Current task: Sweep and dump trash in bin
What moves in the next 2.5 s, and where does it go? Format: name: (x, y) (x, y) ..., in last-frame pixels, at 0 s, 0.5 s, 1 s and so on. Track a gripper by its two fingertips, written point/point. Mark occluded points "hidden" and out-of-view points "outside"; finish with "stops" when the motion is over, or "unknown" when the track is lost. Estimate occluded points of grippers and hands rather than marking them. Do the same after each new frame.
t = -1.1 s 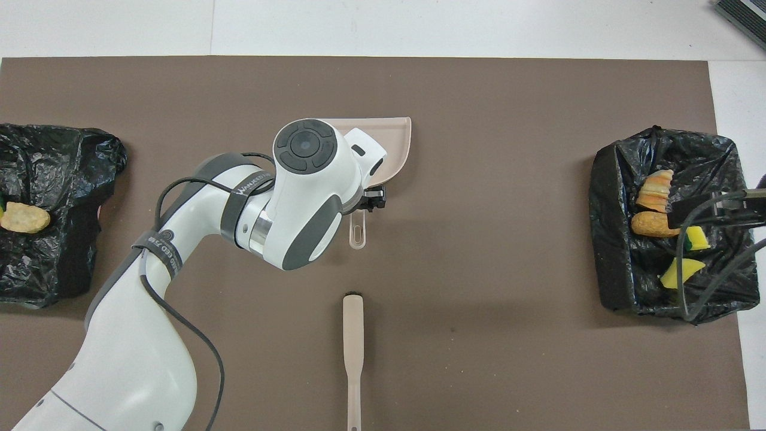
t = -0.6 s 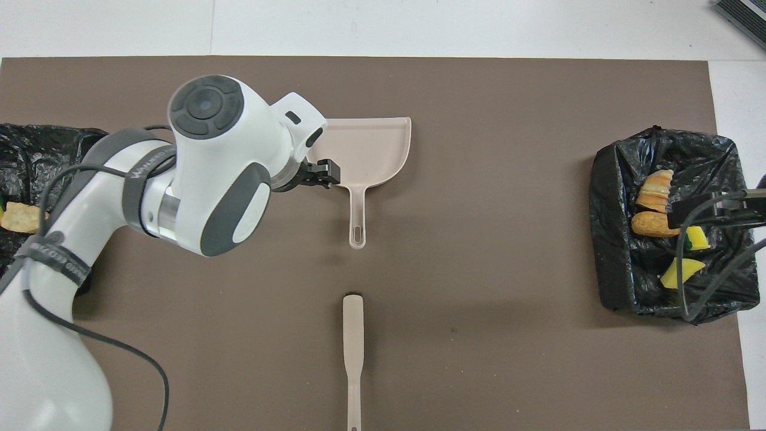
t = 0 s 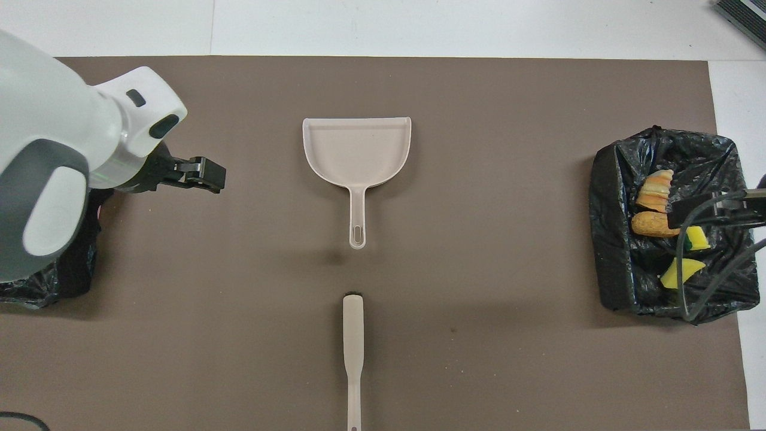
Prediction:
robot's left gripper: (214, 185)/(154, 183) (154, 219)/(85, 215) (117, 223)/(46, 216) (71, 231)/(0, 223) (67, 229)/outside (53, 213)/outside

